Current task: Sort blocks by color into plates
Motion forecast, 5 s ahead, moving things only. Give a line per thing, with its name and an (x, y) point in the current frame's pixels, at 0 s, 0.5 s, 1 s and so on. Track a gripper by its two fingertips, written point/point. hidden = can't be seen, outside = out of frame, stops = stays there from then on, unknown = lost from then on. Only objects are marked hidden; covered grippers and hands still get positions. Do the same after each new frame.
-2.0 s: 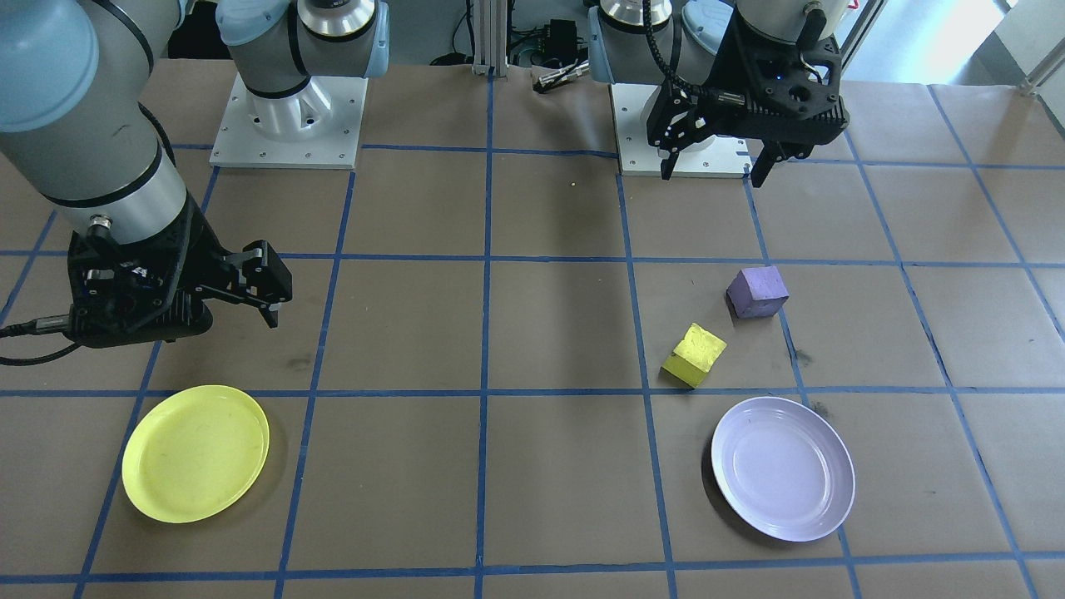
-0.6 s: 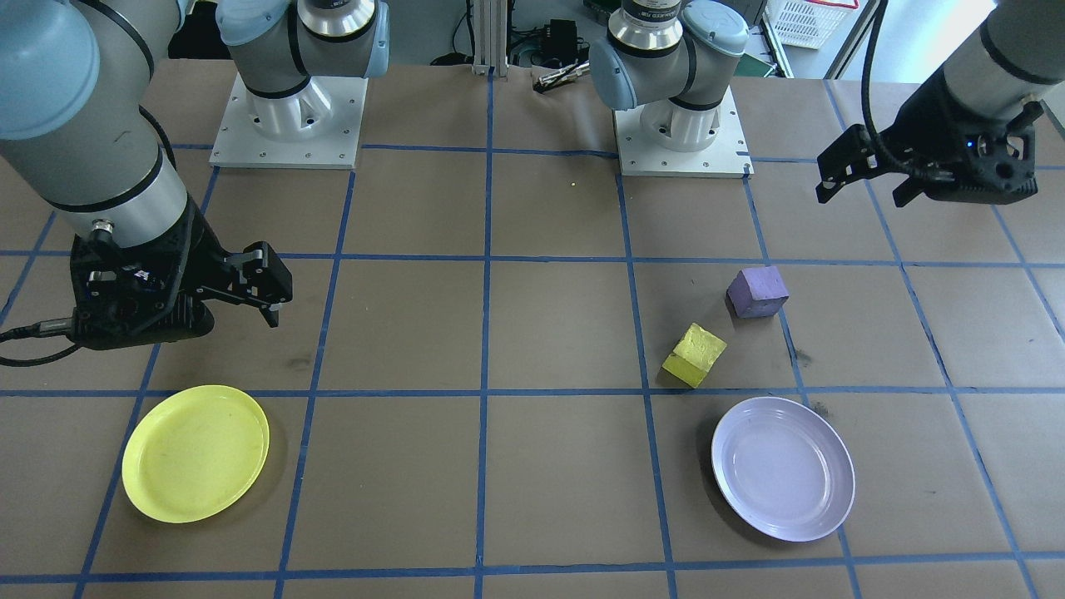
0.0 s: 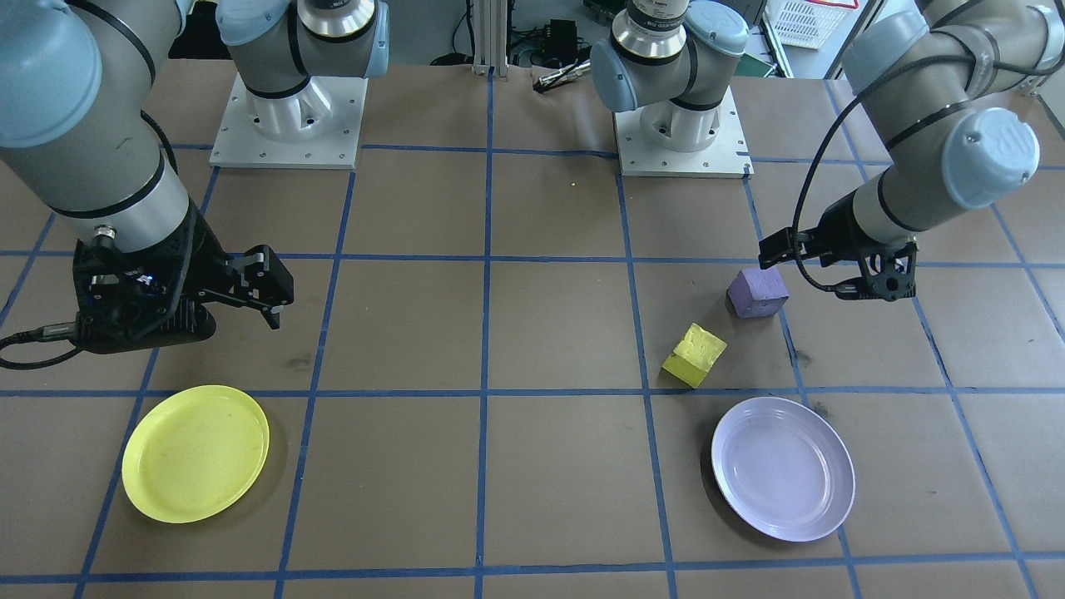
purple block: (757, 291) (757, 291) (757, 291) (772, 295) (800, 303) (827, 314) (831, 401) (810, 440) (790, 478) (776, 487) (774, 488)
robot's left gripper: (824, 261)/(766, 264) (800, 293)/(749, 295) (787, 299)/(740, 301) (760, 298)/(752, 298) (764, 287)/(763, 287) (833, 321)/(832, 321) (839, 408)/(832, 407) (838, 453)/(797, 449) (856, 462)/(791, 458) (849, 458)/(782, 456) (774, 398)/(709, 416)

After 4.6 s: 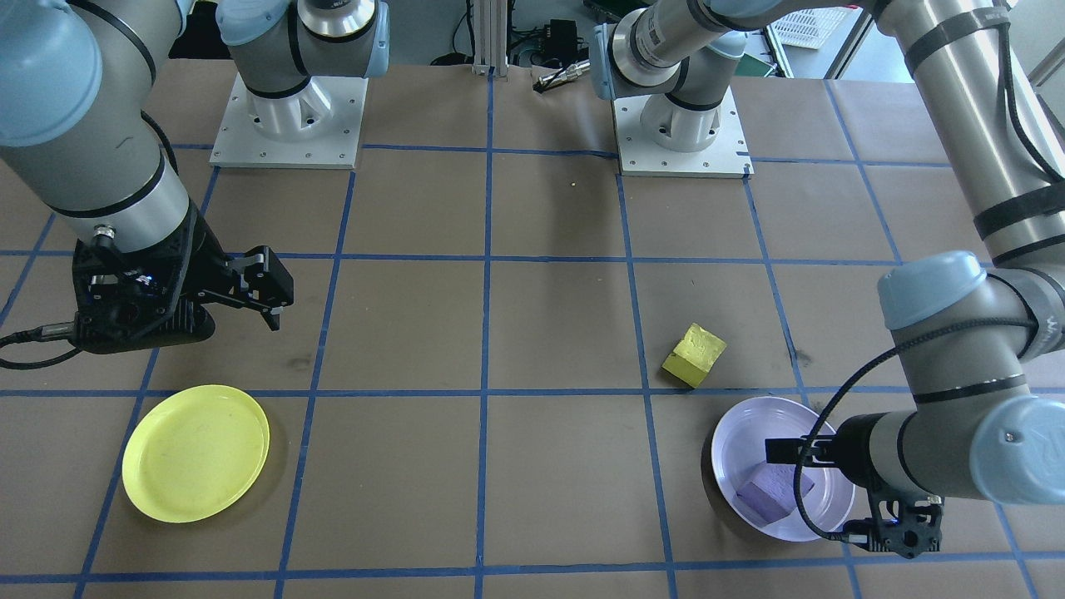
yellow block: (694, 354) (694, 354) (694, 354) (694, 354) (687, 351) (679, 346) (671, 342) (603, 332) (519, 322) (482, 319) (456, 319)
robot's left gripper: (840, 452)/(772, 452) (769, 386)/(706, 404) (752, 346)/(691, 344) (741, 348)/(683, 328) (714, 352)/(677, 330) (692, 342)/(691, 342) (679, 332)/(679, 332) (621, 313)/(621, 313) (518, 301)/(518, 301) (463, 303)/(463, 303) (450, 304)/(450, 304)

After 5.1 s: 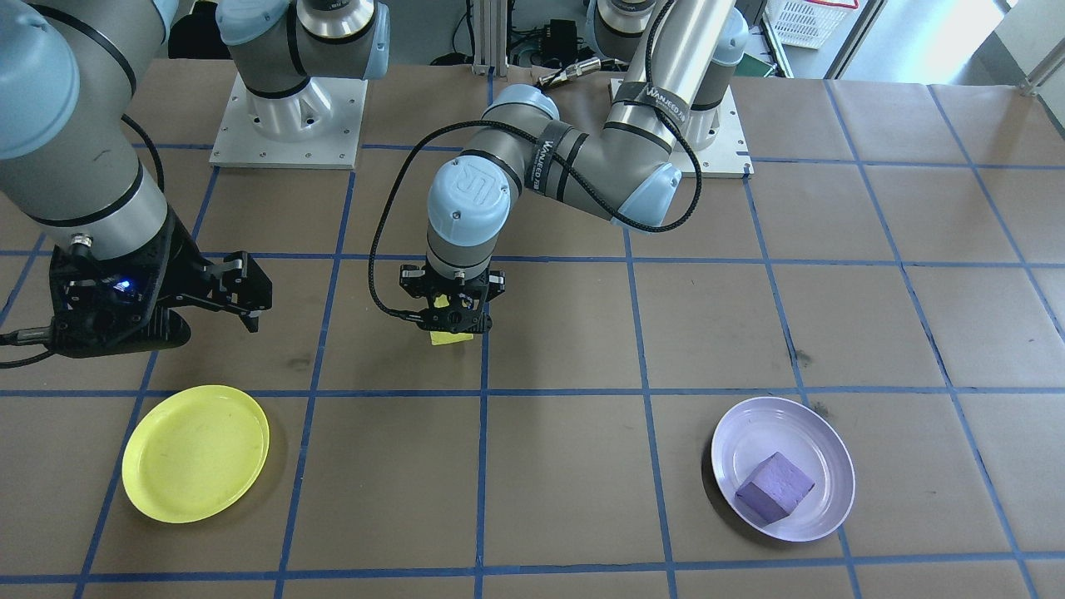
yellow block: (451, 319) (446, 319) (441, 318) (438, 318) (438, 318) (438, 318) (438, 318) (438, 318) (438, 318) (435, 322) (425, 337)
robot's left gripper: (447, 303)/(447, 303) (467, 302)/(417, 293) (463, 317)/(411, 307) (519, 316)/(463, 307) (655, 288)/(591, 280) (726, 205)/(641, 198) (750, 207)/(655, 200) (750, 160)/(657, 152) (748, 145)/(657, 137) stops
robot's right gripper: (252, 324)/(160, 335) (248, 322)/(156, 331) (250, 322)/(159, 330) (258, 312)/(168, 325) (295, 290)/(211, 303) (378, 304)/(307, 294) (441, 333)/(380, 313) (460, 327)/(403, 309) (457, 317)/(414, 304) (440, 327)/(440, 327) (437, 338)/(437, 338)

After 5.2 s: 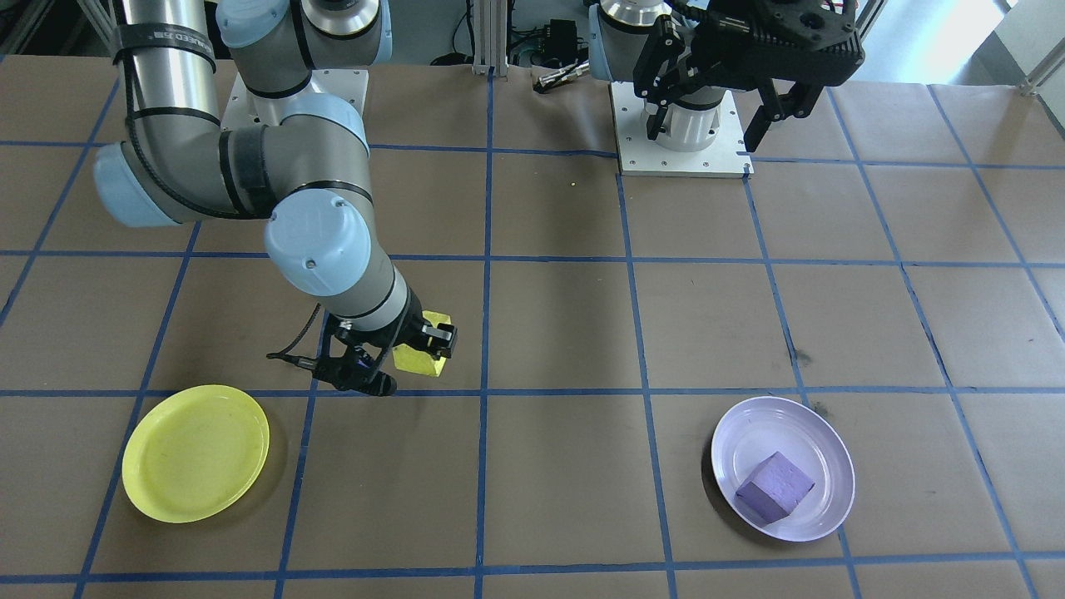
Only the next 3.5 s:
yellow block: (421, 343) (285, 391) (171, 438) (166, 454) (166, 458) stops
robot's right gripper: (423, 347)/(423, 347) (286, 396)/(286, 396) (176, 439)/(173, 439) (201, 453)/(128, 449) (197, 448)/(121, 446) (176, 408)/(92, 405) (195, 318)/(101, 313) (247, 229)/(151, 223)

